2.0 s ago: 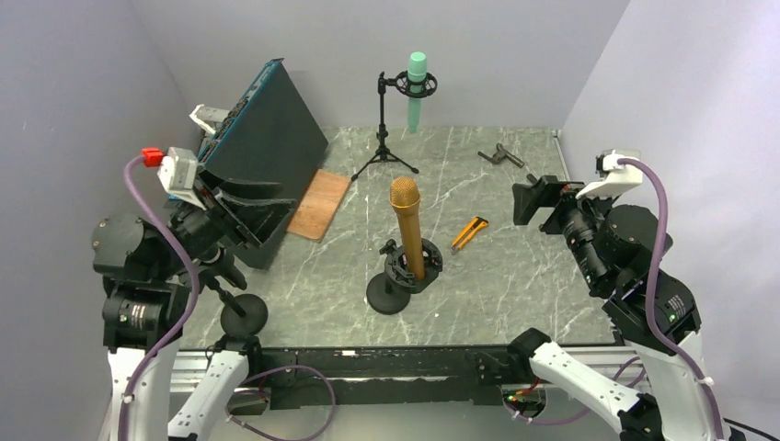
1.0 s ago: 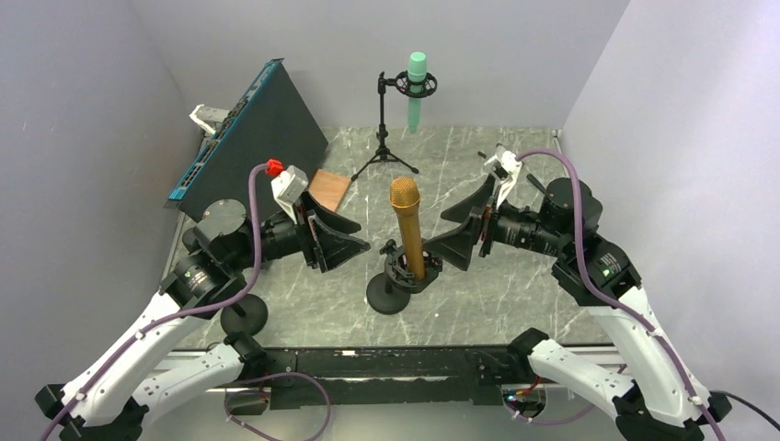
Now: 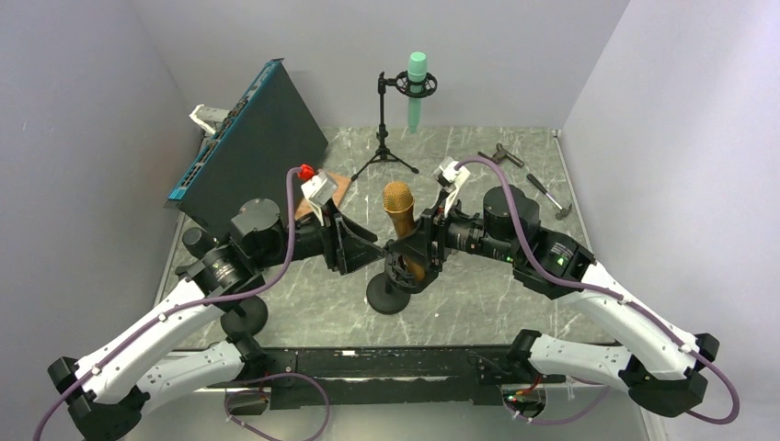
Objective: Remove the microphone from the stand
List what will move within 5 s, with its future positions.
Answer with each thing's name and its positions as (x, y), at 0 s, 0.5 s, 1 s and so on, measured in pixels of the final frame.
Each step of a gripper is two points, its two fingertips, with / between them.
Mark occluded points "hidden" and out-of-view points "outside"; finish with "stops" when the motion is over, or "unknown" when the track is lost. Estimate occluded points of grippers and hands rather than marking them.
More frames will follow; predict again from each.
gold microphone: (405, 228) (415, 215) (441, 181) (530, 173) hidden (527, 250) (522, 254) (520, 247) (516, 237) (512, 225) (510, 220)
robot's left gripper: (377, 238)/(386, 251) (373, 239)/(384, 251) (363, 244)/(375, 255) (352, 245)/(366, 255) (349, 248)/(363, 258) (340, 249)/(353, 258) (342, 251)/(354, 260) (346, 253)/(358, 261) (351, 254)/(362, 262) (356, 257)/(367, 265) (366, 248)/(378, 256)
robot's right gripper: (391, 244)/(403, 230) (400, 227)/(410, 218) (422, 192)/(435, 182) (507, 175)/(525, 176) (522, 207)/(536, 212) (528, 235)/(535, 247) (525, 249)/(526, 261) (529, 235)/(532, 264) (506, 206)/(523, 235) (434, 195)/(465, 202) (416, 223)/(435, 216)

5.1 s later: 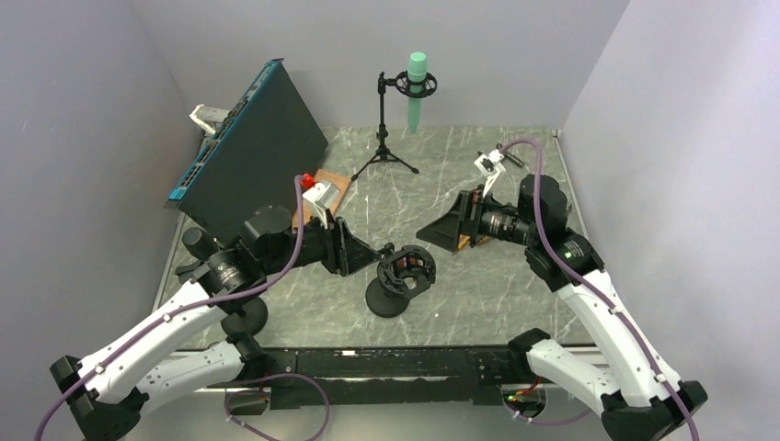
robot's left gripper: (369, 247)/(380, 255) (374, 246)/(384, 252) (378, 244)/(388, 250) (383, 251)/(390, 256) (371, 256)/(379, 262) (374, 250)/(385, 258) (382, 247)/(391, 251) (385, 249)/(390, 252) (389, 249)/(392, 251) (381, 263)/(385, 265) (382, 267)/(387, 269)
robot's right gripper: (417, 232)/(435, 224) (418, 259)/(433, 247) (413, 280)/(425, 267) (411, 269)/(421, 260) (405, 263)/(415, 253) (405, 264)/(423, 247) (411, 264)/(432, 246) (427, 252)/(451, 233) (465, 237)/(502, 240) (456, 244)/(493, 246) (433, 260)/(464, 255)

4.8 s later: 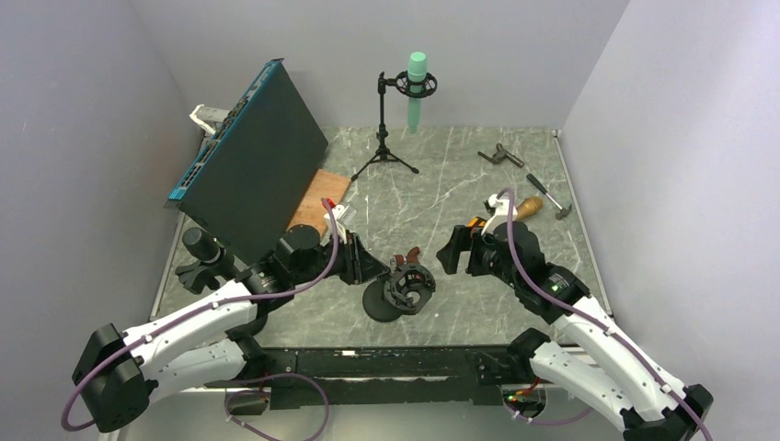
black microphone: (214, 258) (214, 258) (214, 258) (214, 258) (214, 258) (214, 258) (214, 258) (214, 258) (217, 258) (225, 256) (256, 247)
black round-base stand with clip: (236, 301) (236, 301) (236, 301) (236, 301) (236, 301) (236, 301) (236, 301) (236, 301) (236, 301) (242, 299) (273, 288)
robot's left gripper: (382, 268)/(386, 269) (368, 266)/(380, 270) (365, 266)/(378, 273) (352, 264)/(366, 272) (315, 241)/(330, 251) (216, 245)/(234, 249) (186, 263)/(215, 259) (191, 245)/(217, 239) (196, 241)/(225, 233) (204, 243)/(226, 237) (249, 227)/(270, 227)
robot's right gripper: (439, 253)/(472, 250) (426, 261)/(456, 254) (426, 256)/(457, 249) (430, 216)/(465, 216) (397, 173)/(432, 171) (318, 231)/(339, 212) (315, 244)/(334, 223) (323, 243)/(343, 221) (325, 245)/(345, 223) (326, 243)/(347, 222) (332, 235)/(359, 217)

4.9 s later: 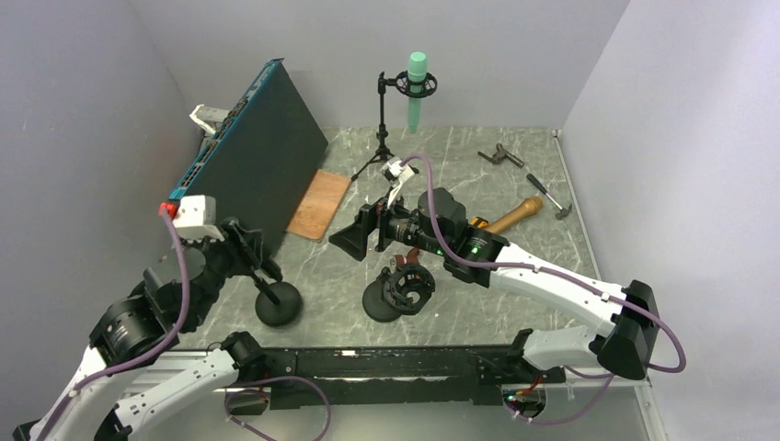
black microphone: (251, 249) (278, 242) (297, 246) (302, 246) (301, 246) (300, 246) (298, 246) (299, 247) stops
black round-base stand with clip: (269, 289) (289, 282) (301, 284) (301, 285) (301, 285) (301, 285) (299, 285) (299, 288) (301, 292) stops
robot's left gripper: (240, 231)/(261, 230) (281, 220)/(300, 223) (287, 224)/(307, 230) (264, 227)/(285, 234) (235, 257)/(255, 262) (245, 265)/(266, 269) (261, 268)/(281, 274) (272, 270)/(290, 281) (250, 256)/(273, 266) (277, 261)/(298, 274) (280, 264)/(300, 278)
robot's right gripper: (330, 237)/(355, 217) (356, 215)/(393, 205) (347, 238)/(378, 215) (310, 269)/(334, 233) (276, 260)/(309, 226) (278, 244)/(311, 219) (278, 248)/(293, 230) (287, 247)/(294, 228) (292, 254)/(295, 234) stops

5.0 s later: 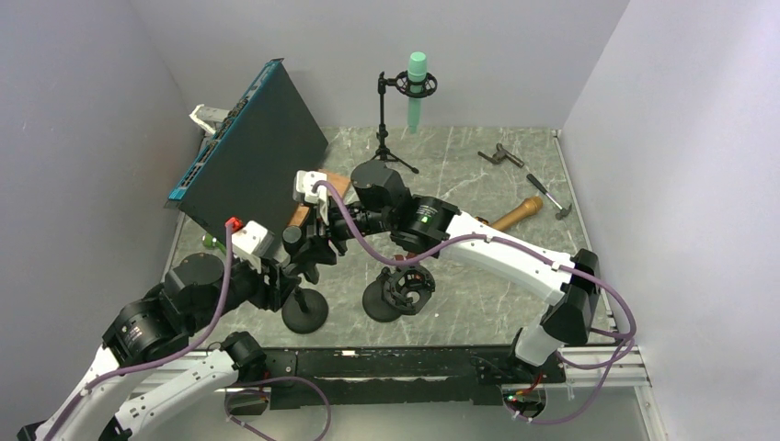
black microphone: (302, 252) (301, 255) (303, 257) (306, 255) (313, 223) (357, 169) (441, 189) (497, 206) (495, 213) (491, 215) (488, 217)
black round-base stand with clip: (300, 295) (301, 298) (303, 299) (303, 299) (302, 296) (292, 293) (282, 284) (282, 280) (297, 272) (300, 279) (301, 287)
robot's left gripper: (280, 264)/(300, 278) (279, 268)/(299, 284) (281, 273)/(296, 285) (281, 271)/(294, 280) (281, 266)/(297, 277) (264, 265)/(284, 275) (254, 260)/(275, 268) (258, 253)/(279, 261) (268, 256)/(289, 257) (276, 261)/(297, 260) (269, 269)/(289, 270)
robot's right gripper: (293, 258)/(294, 238) (291, 260)/(292, 240) (291, 260)/(292, 240) (296, 255)/(300, 236) (311, 213)/(322, 195) (360, 161)/(376, 147) (440, 178)/(459, 174) (499, 193)/(519, 196) (496, 197)/(515, 200) (491, 199)/(510, 202) (489, 199)/(507, 202)

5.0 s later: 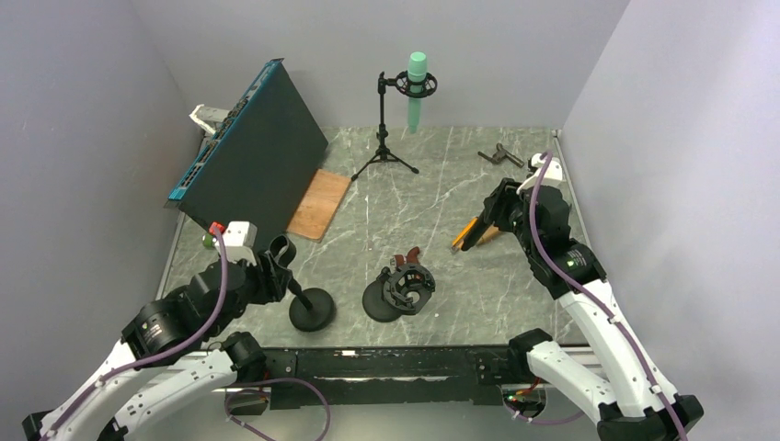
black microphone: (487, 217) (488, 218) (500, 246) (508, 266) (508, 272) stops
robot's left gripper: (269, 270)/(289, 271) (268, 266)/(290, 270) (273, 260)/(294, 265) (274, 260)/(295, 266) (275, 261)/(296, 267) (278, 262)/(299, 268) (284, 260)/(304, 267) (284, 259)/(304, 267) (284, 262)/(304, 269) (281, 268)/(301, 276) (275, 274)/(295, 282)
robot's right gripper: (489, 199)/(508, 202) (490, 199)/(508, 202) (513, 221)/(526, 231) (519, 254)/(527, 267) (519, 237)/(537, 265) (459, 194)/(485, 207) (322, 251)/(344, 250) (300, 249)/(320, 252) (295, 247)/(305, 250) (297, 253)/(305, 256) (295, 260)/(302, 262)

